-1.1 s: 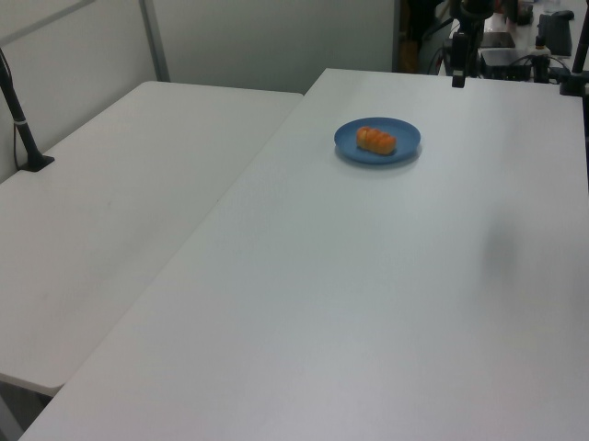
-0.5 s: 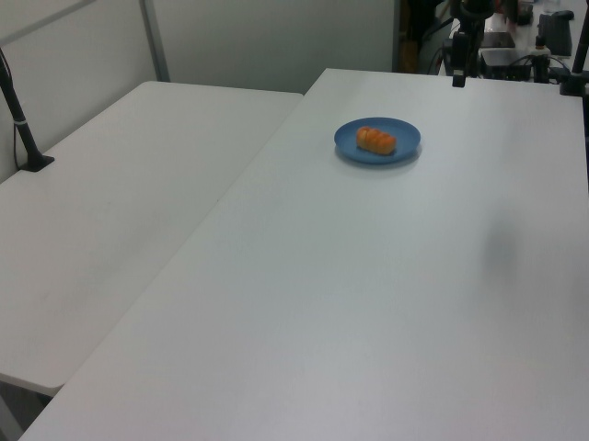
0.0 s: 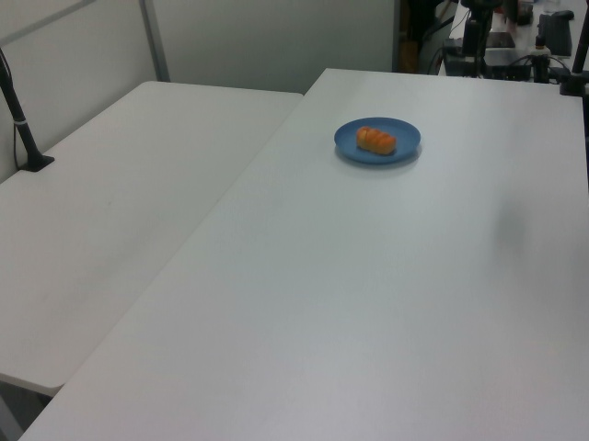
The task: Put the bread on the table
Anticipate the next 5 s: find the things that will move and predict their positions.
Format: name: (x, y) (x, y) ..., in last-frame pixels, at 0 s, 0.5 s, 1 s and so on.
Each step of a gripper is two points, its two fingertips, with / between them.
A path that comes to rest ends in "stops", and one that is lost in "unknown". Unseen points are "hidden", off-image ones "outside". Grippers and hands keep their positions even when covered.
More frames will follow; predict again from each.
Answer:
golden bread roll: (376, 141) (376, 141) (376, 141) (376, 141) (376, 141) (376, 141) (375, 140) (374, 130) (375, 118) (375, 123) (380, 161)
gripper: (479, 56)/(470, 72) (463, 49)/(449, 64) (423, 67)/(402, 81) (403, 97)/(381, 110) (387, 124)/(365, 136) (385, 134)/(364, 145) (380, 138)/(367, 145) (375, 131)/(365, 136) (380, 105)/(371, 110) (376, 118)/(368, 124) (379, 159)/(372, 167)

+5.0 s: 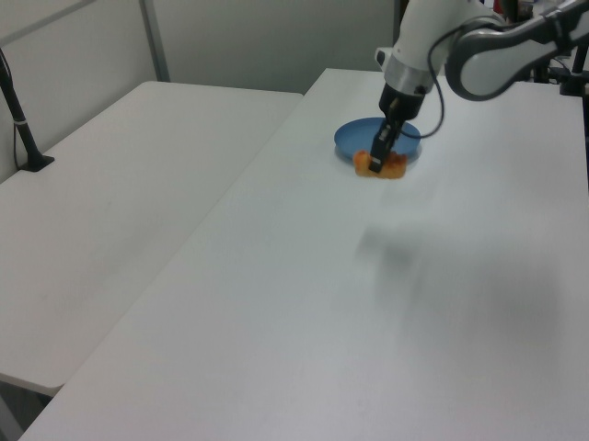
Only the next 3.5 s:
golden bread roll: (380, 164) (428, 231) (464, 271) (484, 286) (490, 293) stops
gripper: (381, 164)/(375, 172) (427, 231)/(424, 243) (463, 269)/(461, 283) (484, 278)/(479, 295) (494, 273)/(486, 303) (473, 232)/(461, 266) (447, 136)/(437, 161) (461, 64)/(453, 82)

